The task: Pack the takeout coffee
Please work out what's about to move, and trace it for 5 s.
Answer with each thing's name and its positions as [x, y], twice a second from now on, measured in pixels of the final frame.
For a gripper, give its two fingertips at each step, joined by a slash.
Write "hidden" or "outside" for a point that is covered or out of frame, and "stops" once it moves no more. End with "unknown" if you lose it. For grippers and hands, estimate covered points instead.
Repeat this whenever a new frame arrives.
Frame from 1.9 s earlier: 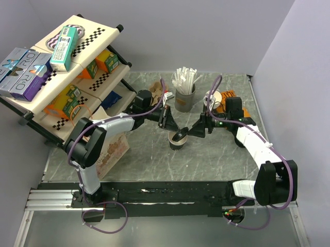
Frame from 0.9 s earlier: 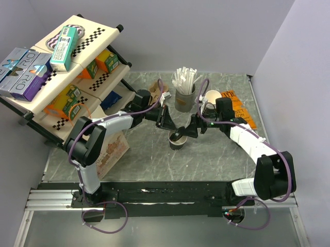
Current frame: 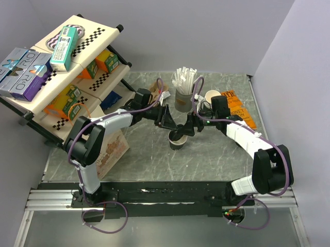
black plastic lid: [177, 133] [177, 135] [178, 134] [178, 135] [179, 137] [180, 139] stops
robot's left gripper: [175, 129]/[178, 129] [173, 126]/[177, 127] [172, 125]/[176, 127] [172, 126]/[176, 127] [174, 130]/[178, 131] [174, 131]/[177, 133] [175, 131]/[178, 134] stops
robot's right gripper: [179, 132]/[185, 126] [178, 132]/[185, 125] [177, 131]/[184, 125] [178, 132]/[185, 126] [179, 132]/[186, 125] [184, 140]/[191, 132] [184, 143]/[191, 136] [184, 147]/[191, 144] [182, 147]/[188, 146] [184, 144]/[189, 145] [186, 144]/[189, 145]

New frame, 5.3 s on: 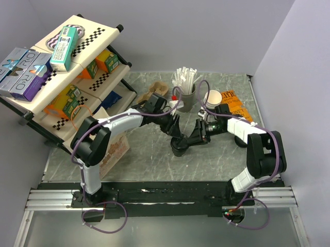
robot's left gripper: [178, 135]/[181, 138] [178, 136]/[181, 139] [179, 132]/[184, 138] [173, 134]/[178, 143] [173, 139]/[179, 148] [175, 141]/[181, 148] [175, 142]/[182, 147] [176, 140]/[183, 146] [172, 132]/[180, 135] [174, 131]/[181, 133] [174, 131]/[181, 132]

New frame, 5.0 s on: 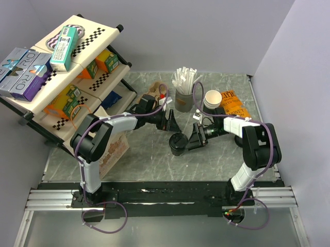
robot's left gripper: [174, 131]/[181, 132] [174, 131]/[181, 132] [174, 130]/[181, 132] [169, 125]/[176, 128] [166, 135]/[172, 136] [166, 141]/[171, 143] [167, 143]/[172, 144] [168, 144]/[173, 144] [168, 134]/[174, 138] [165, 129]/[174, 140] [160, 149]/[160, 149]
robot's right gripper: [185, 147]/[188, 148] [184, 148]/[187, 150] [183, 144]/[187, 145] [184, 138]/[189, 138] [183, 135]/[187, 136] [183, 134]/[187, 136] [183, 135]/[186, 137] [183, 136]/[186, 138] [185, 134]/[190, 133] [193, 128]/[200, 123] [202, 121]/[211, 117]

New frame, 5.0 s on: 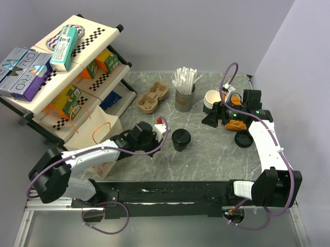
black plastic lid: [181, 136] [182, 136] [184, 135] [188, 134] [198, 128] [208, 121] [213, 117] stops
black paper coffee cup: [181, 141] [181, 141] [183, 140] [187, 138] [197, 133] [207, 126] [212, 122] stops
robot's left gripper: [160, 149]/[160, 149] [168, 150]/[168, 150] [172, 150]/[172, 150] [180, 147]/[180, 147] [189, 142]/[189, 142] [200, 136]/[200, 136] [206, 131]/[206, 131] [192, 136]/[197, 142] [167, 96]/[177, 104] [149, 86]/[160, 92] [150, 87]/[161, 93]
robot's right gripper: [202, 121]/[211, 117] [204, 121]/[213, 117] [205, 121]/[215, 117] [209, 119]/[219, 116] [215, 119]/[225, 116] [221, 118]/[231, 116] [224, 118]/[233, 117] [224, 116]/[233, 115] [215, 115]/[227, 111] [215, 112]/[228, 107] [212, 112]/[223, 107]

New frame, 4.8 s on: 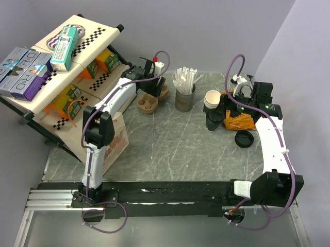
paper bag with orange handles: [97, 140] [97, 137] [97, 137] [97, 136] [97, 136] [102, 136] [124, 134] [163, 124] [185, 123] [193, 124] [194, 124]
robot's left gripper: [150, 90]/[160, 95] [148, 63]/[162, 73] [97, 42]/[119, 51] [87, 51]/[110, 58] [82, 55]/[106, 61] [84, 54]/[106, 61] [94, 53]/[114, 61] [112, 57]/[128, 65] [129, 56]/[143, 64] [142, 65]/[154, 72] [150, 81]/[160, 85]
robot's right gripper: [213, 112]/[224, 107] [196, 113]/[204, 104] [141, 120]/[137, 103] [115, 128]/[109, 111] [112, 140]/[105, 127] [116, 137]/[113, 132] [135, 135]/[135, 135] [170, 126]/[170, 126] [190, 127]/[190, 127] [199, 138]/[201, 126] [201, 135]/[208, 114]

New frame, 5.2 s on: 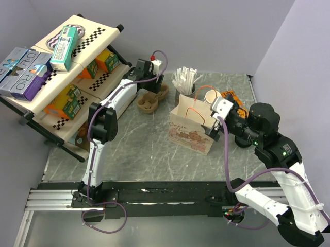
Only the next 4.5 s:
brown pulp cup carrier: [153, 96] [153, 96] [153, 96] [153, 96] [153, 96] [152, 89] [147, 84] [148, 80] [148, 73] [147, 68]
robot's left gripper: [150, 86]/[160, 90] [151, 91]/[158, 94] [151, 93]/[158, 97] [150, 94]/[157, 97] [152, 94]/[156, 96] [151, 84]/[155, 86] [147, 84]/[151, 87] [145, 80]/[149, 83] [147, 73]/[151, 78] [144, 65]/[148, 70]
robot's right gripper: [201, 123]/[213, 103] [201, 118]/[215, 98] [201, 117]/[214, 98] [200, 117]/[213, 98] [199, 115]/[213, 96] [198, 110]/[212, 91] [214, 89]/[230, 76] [209, 105]/[219, 92] [208, 108]/[214, 100] [210, 107]/[210, 106]

